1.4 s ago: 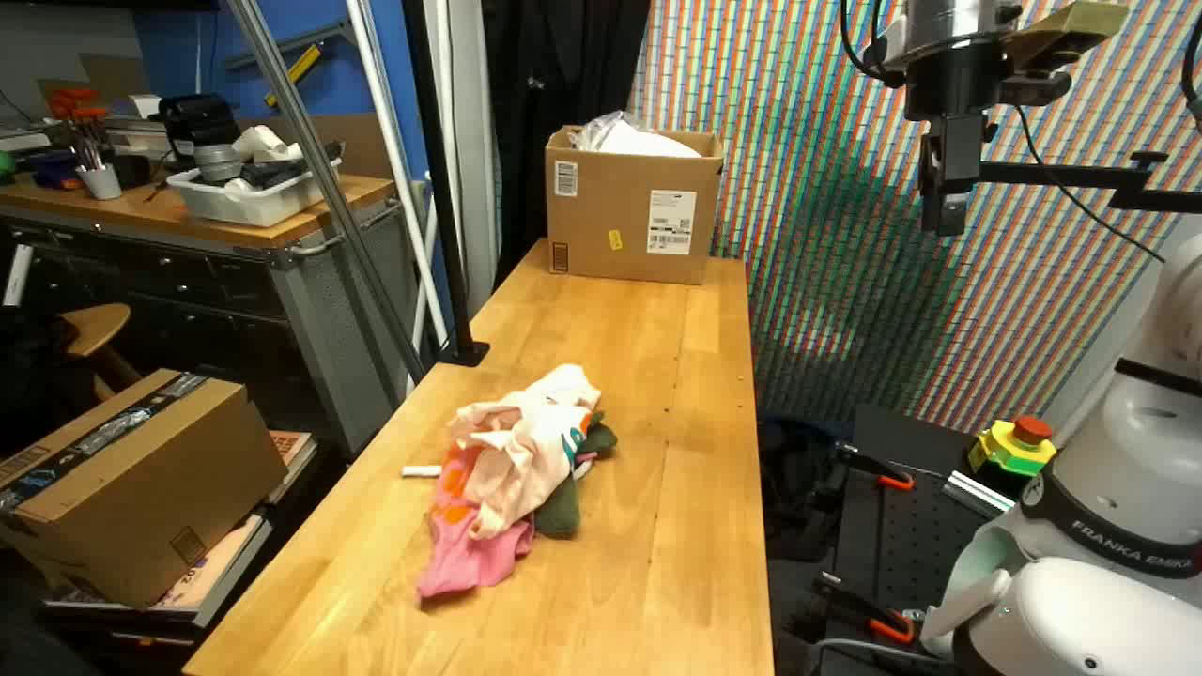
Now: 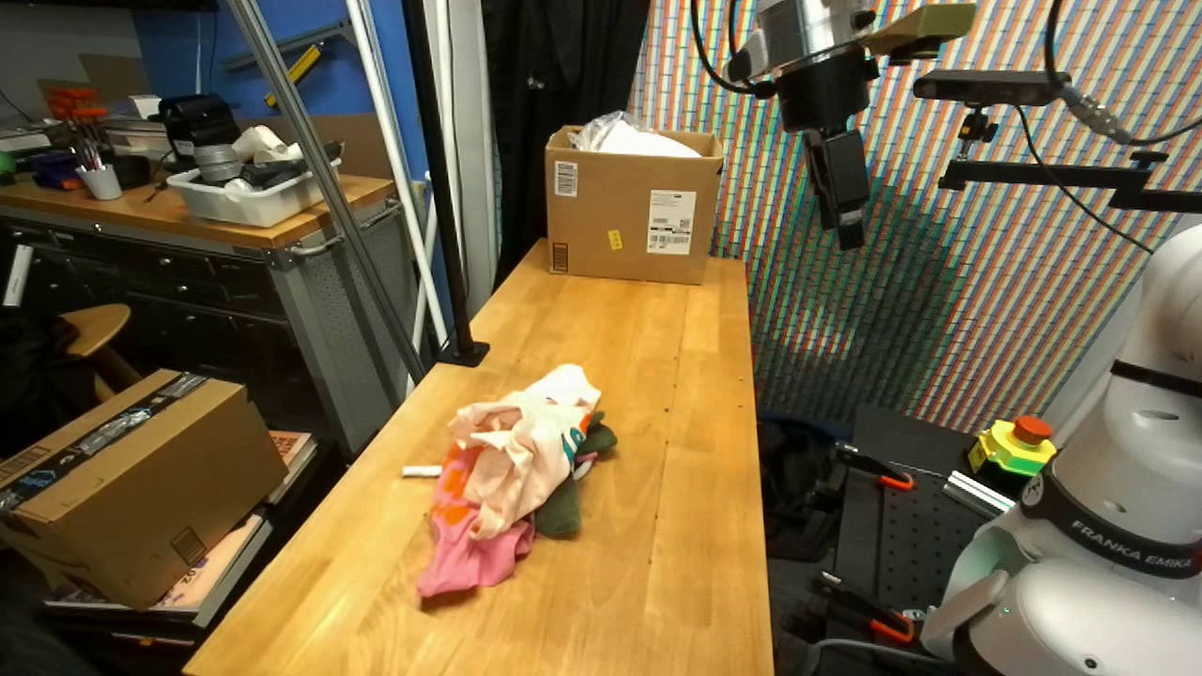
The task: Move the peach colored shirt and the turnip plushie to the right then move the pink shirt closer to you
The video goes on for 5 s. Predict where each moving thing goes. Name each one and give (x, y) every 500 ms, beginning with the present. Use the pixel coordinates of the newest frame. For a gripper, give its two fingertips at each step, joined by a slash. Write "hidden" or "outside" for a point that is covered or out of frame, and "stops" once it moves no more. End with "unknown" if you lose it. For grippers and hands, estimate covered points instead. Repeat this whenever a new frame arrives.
gripper: (834, 225)/(852, 244) (763, 225)/(780, 244) (678, 229)/(688, 247) (568, 268)/(565, 292) (499, 307)/(486, 341) (504, 327)/(489, 364) (526, 360)/(513, 399) (510, 379)/(491, 418) (523, 400)/(505, 442) (526, 408)/(512, 443) (520, 416)/(516, 427)

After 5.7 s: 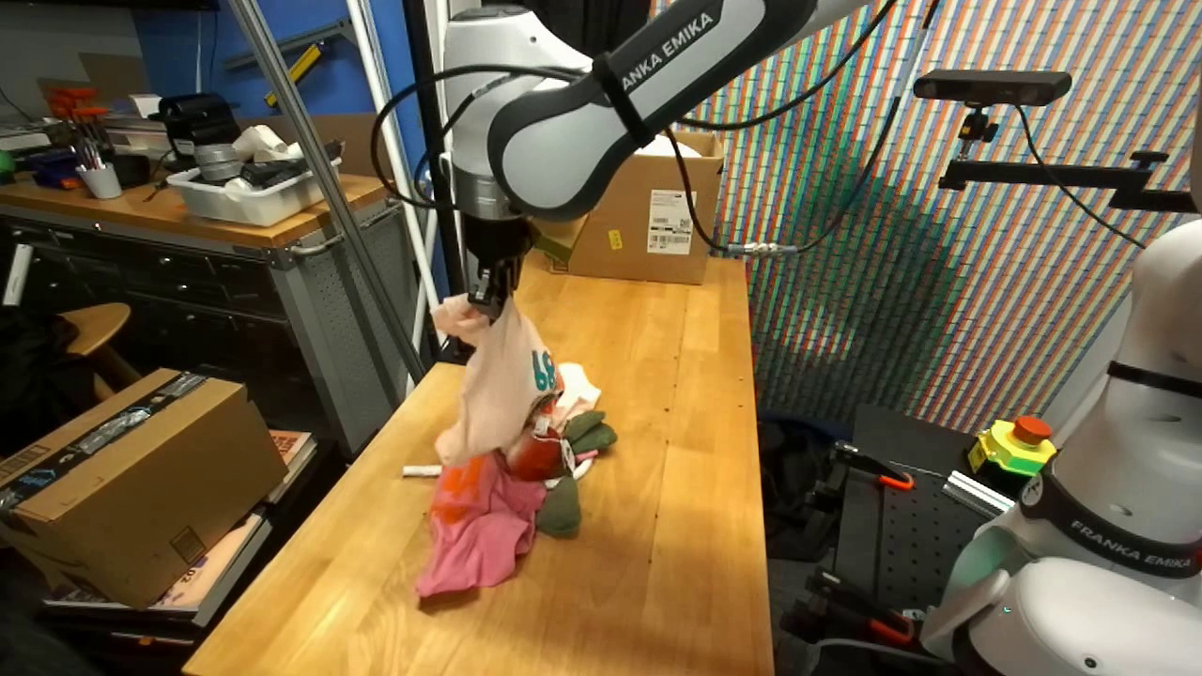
peach shirt: (507, 385) (510, 319) (540, 273) (590, 245) (619, 252) (635, 276) (651, 300) stops
gripper: (501, 325)/(500, 328) (497, 229)/(495, 232) (539, 178)/(536, 181) (605, 153)/(602, 155) (656, 156)/(652, 157) (679, 167)/(674, 169) (685, 177)/(658, 191) (639, 209)/(601, 236) (588, 279)/(555, 312) (562, 344)/(546, 383) (552, 385)/(547, 422)

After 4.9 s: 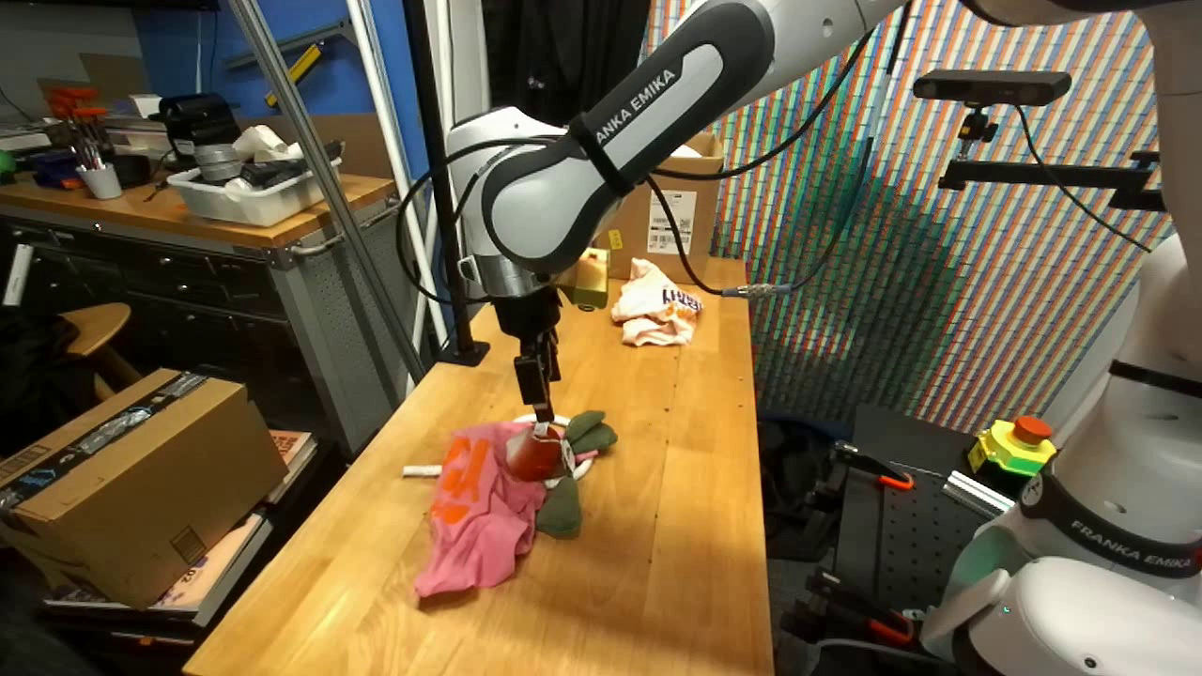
turnip plushie: (558, 466) (558, 466) (558, 466) (557, 471) (556, 468) (554, 447) (544, 374) (532, 309) (525, 276) (527, 275) (531, 288)
gripper: (553, 379)/(548, 416) (539, 396)/(533, 432) (536, 424)/(529, 462) (534, 445)/(528, 479) (531, 449)/(529, 461) (531, 432)/(530, 439) (516, 350)/(514, 357) (504, 271)/(501, 277) (504, 239)/(498, 244) (515, 240)/(509, 244) (520, 252)/(511, 258)

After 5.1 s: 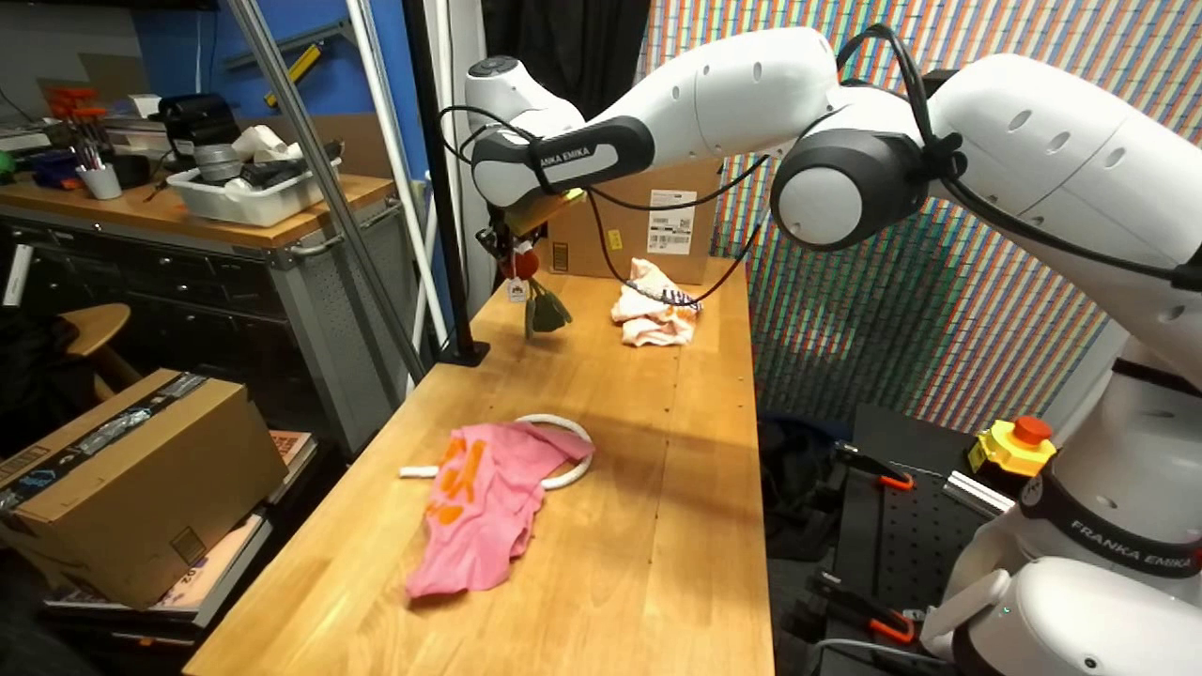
turnip plushie: (532, 291) (535, 316) (535, 317) (535, 317) (535, 317) (535, 317) (535, 317) (535, 317) hidden hidden hidden
gripper: (525, 254)/(511, 264) (539, 252)/(506, 275) (538, 255)/(506, 282) (534, 284)/(510, 310) (501, 347)/(487, 376) (475, 411)/(462, 452) (523, 414)/(521, 460) (554, 424)/(551, 472) (547, 432)/(540, 481) (534, 432)/(525, 484) (513, 431)/(502, 484)

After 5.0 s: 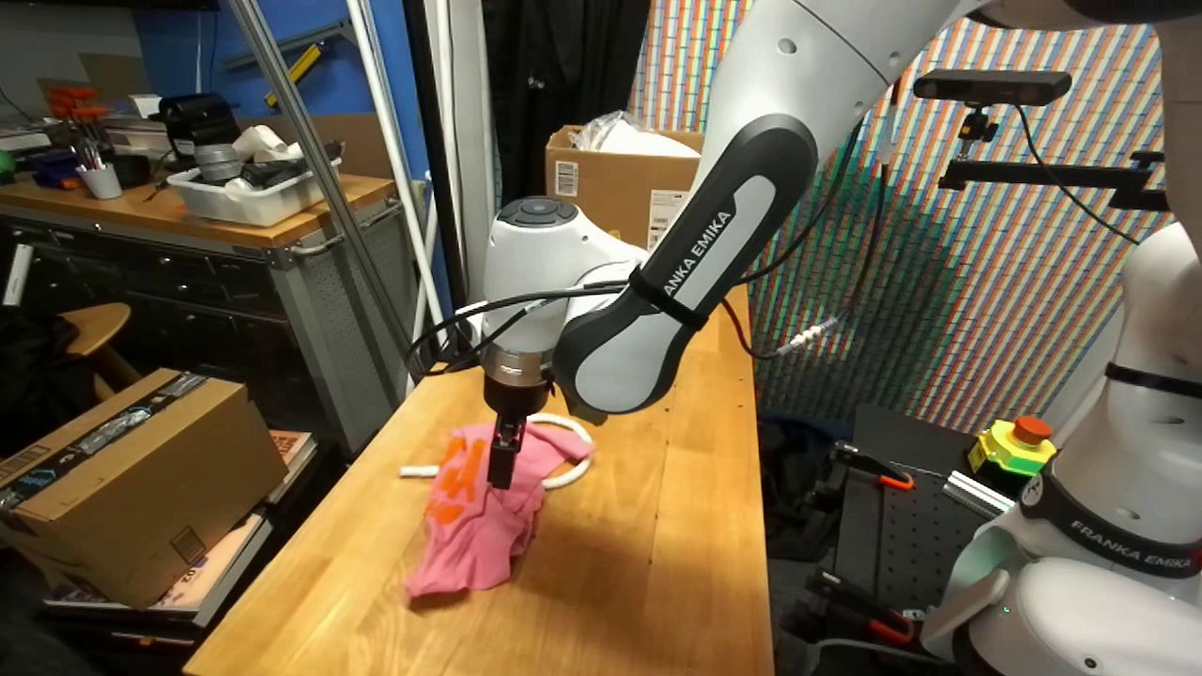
pink shirt: (486, 503) (486, 503) (486, 503) (484, 502) (478, 495) (484, 481) (492, 466) (535, 458) (590, 453) (646, 448) (655, 456)
gripper: (513, 431)/(502, 484) (496, 442)/(483, 494) (497, 456)/(484, 508) (491, 461)/(481, 499) (476, 466)/(474, 476) (475, 461)/(474, 466) (486, 427)/(484, 432) (519, 394)/(518, 400) (582, 385)/(581, 390) (636, 390)/(635, 395) (658, 392)/(657, 397)

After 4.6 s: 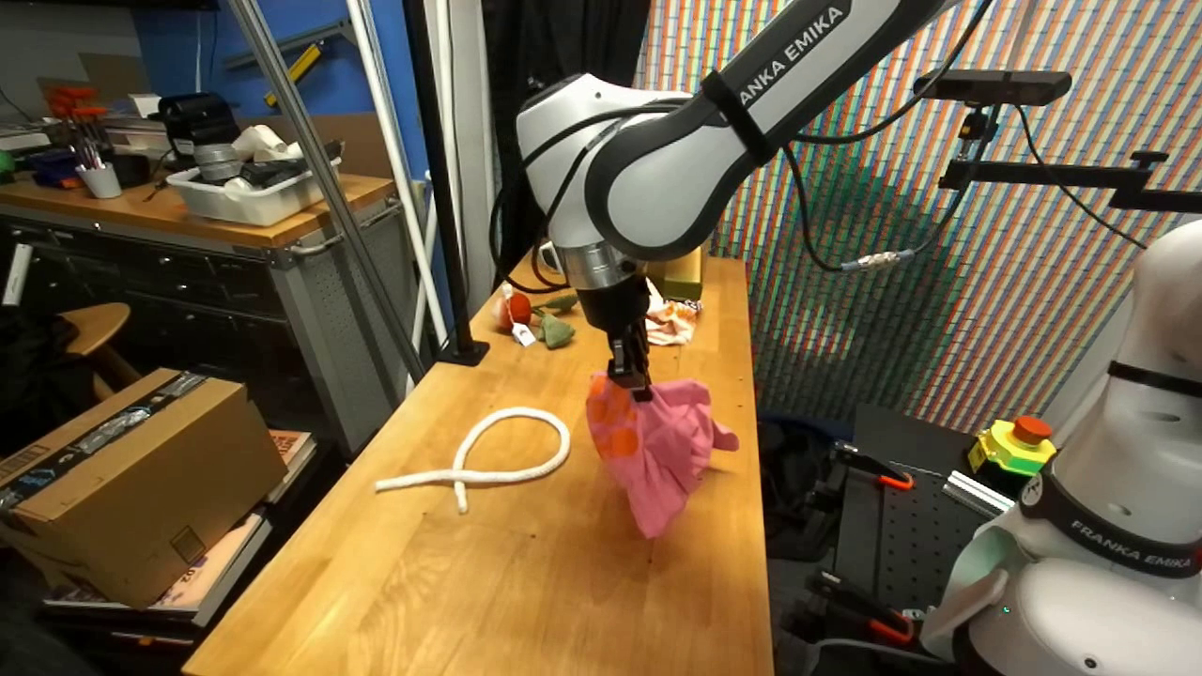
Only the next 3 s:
pink shirt: (657, 447) (655, 458) (652, 470) (650, 481) stops
gripper: (643, 391)/(643, 395) (658, 392)/(657, 397) (661, 380)/(656, 401) (681, 359)/(674, 399) (742, 310)/(752, 345) (780, 264)/(796, 295) (779, 240)/(787, 270)

